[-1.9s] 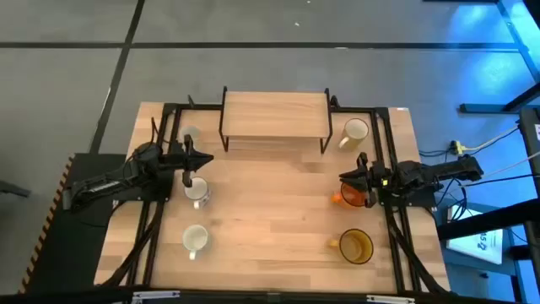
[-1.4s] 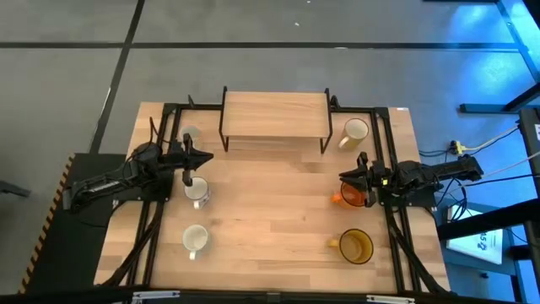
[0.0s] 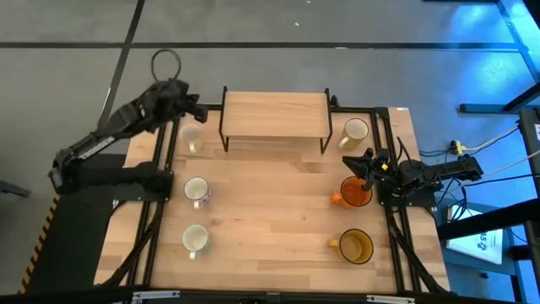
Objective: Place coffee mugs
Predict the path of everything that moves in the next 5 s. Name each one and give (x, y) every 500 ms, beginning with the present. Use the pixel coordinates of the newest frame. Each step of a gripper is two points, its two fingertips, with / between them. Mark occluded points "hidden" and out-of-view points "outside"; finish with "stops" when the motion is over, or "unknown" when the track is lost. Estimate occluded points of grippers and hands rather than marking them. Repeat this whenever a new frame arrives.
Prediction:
white mug with orange pattern: (192, 139) (192, 139) (192, 139) (192, 139) (192, 139) (192, 139) (196, 139) (213, 133) (234, 108) (236, 96) (236, 95)
robot's left gripper: (198, 96)/(198, 96) (186, 112)/(186, 112) (182, 120)/(189, 123) (182, 124)/(188, 129) (181, 125)/(186, 131) (184, 129)/(185, 130) (182, 127)/(183, 128) (207, 124)/(208, 125) (224, 91)/(225, 92) stops

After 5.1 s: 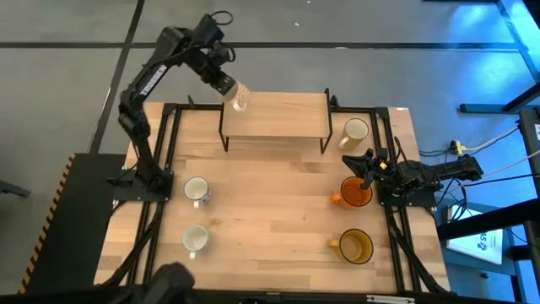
white mug with orange pattern: (237, 95) (219, 106) (226, 105) (223, 100) (224, 98) (226, 96) (227, 95) (229, 95) (228, 90) stops
robot's left gripper: (224, 88)/(225, 89) (210, 101)/(210, 101) (216, 96)/(217, 97) (214, 90)/(215, 91) (216, 90)/(217, 91) (217, 87)/(220, 91) (220, 79)/(223, 84) (226, 80)/(229, 85) (235, 92)/(237, 97) (224, 120)/(225, 125) (199, 157)/(200, 164)
robot's right gripper: (342, 160)/(342, 159) (342, 160)/(342, 158) (342, 160)/(342, 158) (342, 160)/(342, 158) (342, 160)/(342, 158) (342, 160)/(342, 158) (342, 160)/(342, 158) (342, 160)/(342, 158) (347, 149)/(348, 148) (339, 152)/(340, 151) (335, 156)/(336, 154)

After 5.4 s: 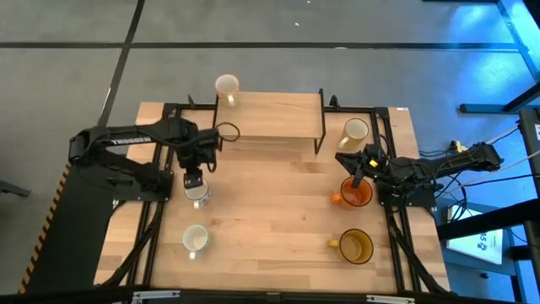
dark-rimmed blue floral mug: (197, 192) (197, 192) (201, 190) (219, 181) (227, 168) (236, 155) (240, 146) (239, 145) (238, 140) (249, 113) (254, 90)
robot's left gripper: (195, 173)/(196, 181) (195, 176)/(196, 184) (200, 180)/(200, 182) (220, 165)/(220, 166) (229, 143)/(230, 144) (230, 138)/(230, 138) (231, 137)/(231, 138) (230, 136)/(230, 137) (222, 129)/(225, 133) (195, 109)/(197, 114) (187, 106)/(189, 111)
robot's right gripper: (335, 157)/(335, 155) (335, 157)/(335, 155) (335, 157)/(335, 155) (325, 156)/(326, 154) (289, 152)/(291, 149) (253, 168)/(258, 155) (242, 159)/(247, 151) (243, 156)/(245, 154) (243, 154)/(245, 151) (259, 123)/(261, 121) (254, 100)/(257, 99)

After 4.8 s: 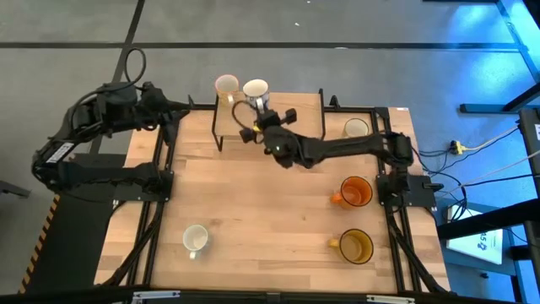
white mug with light blue pattern: (197, 240) (197, 240) (197, 240) (197, 240) (197, 240) (197, 240) (197, 240) (197, 240) (197, 240) (208, 227) (219, 215)
robot's left gripper: (187, 106)/(190, 111) (187, 106)/(190, 111) (187, 106)/(190, 111) (187, 106)/(190, 111) (187, 106)/(190, 111) (196, 149)/(196, 154) (206, 187)/(206, 192) (205, 218)/(204, 226) (199, 219)/(197, 229) (202, 224)/(200, 232) (207, 220)/(207, 221)
robot's right gripper: (258, 105)/(260, 104) (254, 99)/(256, 98) (253, 100)/(255, 99) (248, 102)/(254, 100) (245, 109)/(257, 103) (232, 190)/(236, 177) (265, 239)/(268, 225) (273, 252)/(276, 238) (274, 254)/(277, 239) (273, 254)/(276, 240) (268, 252)/(272, 237)

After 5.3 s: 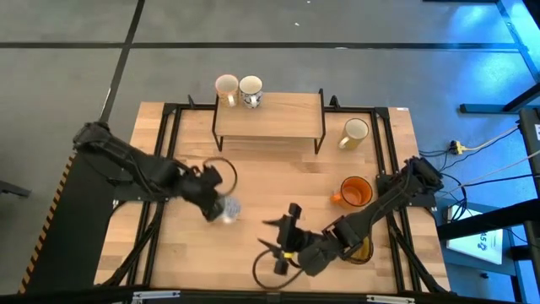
white mug with light blue pattern: (224, 209) (227, 194) (231, 188) (231, 190) (230, 179) (256, 125) (268, 90) (279, 86) (278, 90) stops
robot's left gripper: (217, 197)/(218, 198) (220, 181)/(220, 181) (222, 181)/(222, 181) (222, 182)/(223, 183) (209, 172)/(212, 176) (192, 153)/(193, 158) (190, 153)/(191, 158) (188, 153)/(188, 159) (188, 150)/(189, 155) stops
robot's right gripper: (257, 237)/(262, 222) (239, 208)/(245, 195) (235, 203)/(241, 191) (236, 198)/(237, 196) (238, 190)/(240, 188) (260, 136)/(263, 135) (267, 102)/(270, 101) (278, 96)/(280, 95) (280, 100)/(282, 100) (276, 100)/(278, 100) (275, 102)/(279, 100)

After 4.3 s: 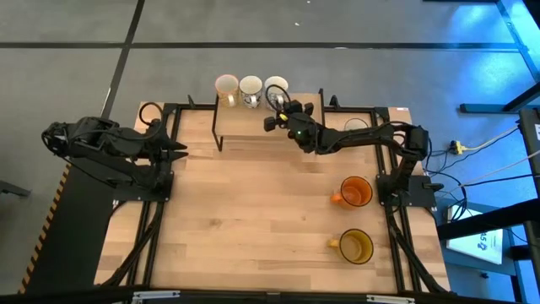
robot's right gripper: (277, 101)/(279, 100) (276, 101)/(278, 100) (274, 102)/(279, 100) (275, 103)/(286, 98) (300, 108)/(310, 103) (339, 124)/(348, 123) (348, 123)/(357, 123) (342, 130)/(351, 129) (343, 131)/(350, 130) (347, 133)/(347, 133) (349, 120)/(349, 119)

